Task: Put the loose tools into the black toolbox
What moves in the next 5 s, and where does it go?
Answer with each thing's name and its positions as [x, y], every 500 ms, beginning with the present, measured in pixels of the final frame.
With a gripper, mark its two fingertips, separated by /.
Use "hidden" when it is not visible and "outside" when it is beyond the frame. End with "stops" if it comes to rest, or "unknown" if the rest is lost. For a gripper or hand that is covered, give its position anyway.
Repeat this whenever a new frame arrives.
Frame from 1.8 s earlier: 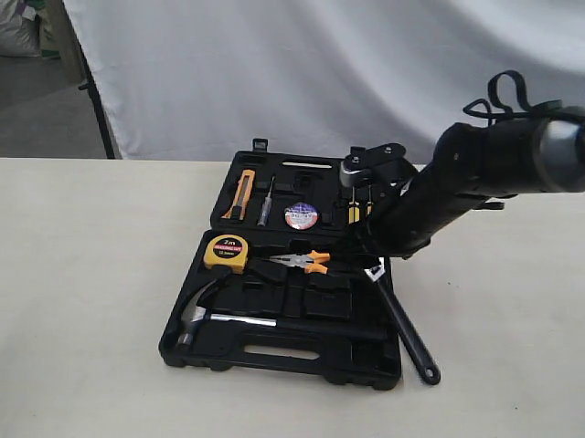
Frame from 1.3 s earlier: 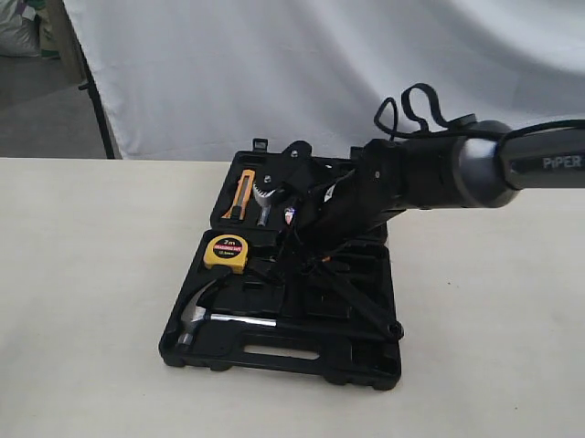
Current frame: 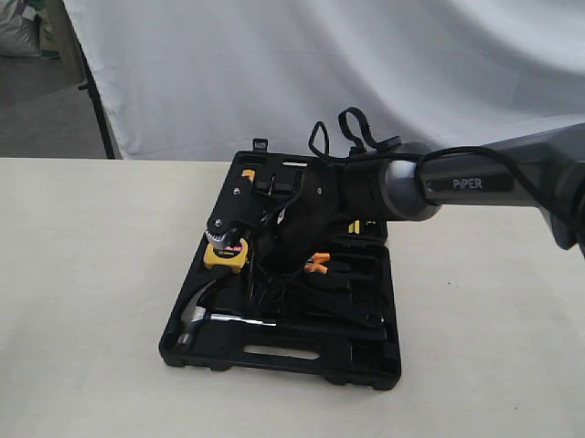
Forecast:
robot's right gripper: [248, 291]/[265, 256] [250, 294]/[264, 258] [253, 297]/[261, 257] [253, 297]/[260, 257] [253, 300]/[260, 253] [245, 266]/[256, 216] [268, 237]/[268, 237] [283, 243]/[285, 238] [284, 275]/[300, 234] [285, 288]/[301, 244] [291, 309]/[303, 267]

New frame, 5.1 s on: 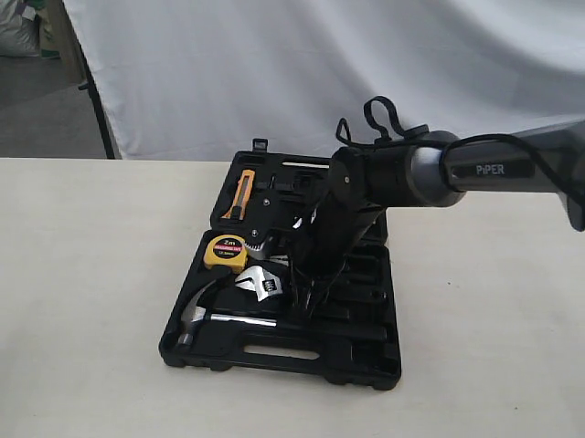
adjustable wrench with black handle: [305, 288] [304, 288] [301, 288] [299, 288] [288, 295] [284, 299] [278, 303] [269, 308] [272, 308] [293, 307] [315, 305]
black toolbox: [290, 271] [290, 271] [288, 272] [287, 272] [277, 276] [273, 278] [269, 281] [261, 286] [264, 285] [285, 284] [305, 283]
robot's right gripper: [291, 303]/[301, 268] [289, 294]/[294, 278] [284, 295]/[290, 279] [282, 295]/[288, 279] [269, 302]/[277, 279] [264, 275]/[279, 240] [269, 295]/[269, 295] [248, 262]/[248, 262] [268, 305]/[268, 305] [325, 299]/[325, 299] [325, 171]/[325, 171]

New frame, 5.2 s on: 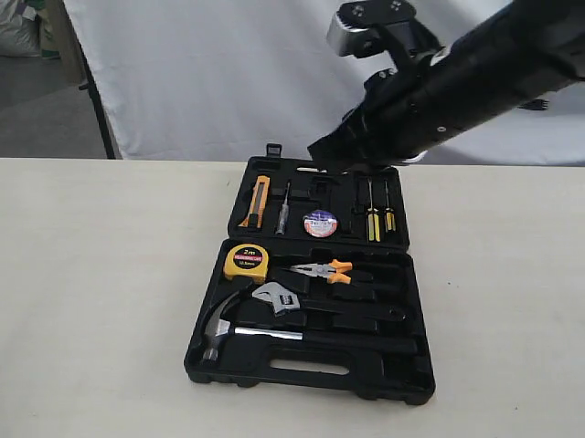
robot's right gripper: [329, 162]/[329, 162] [442, 210]/[442, 210] [536, 317]/[536, 317] outside outside outside outside stops

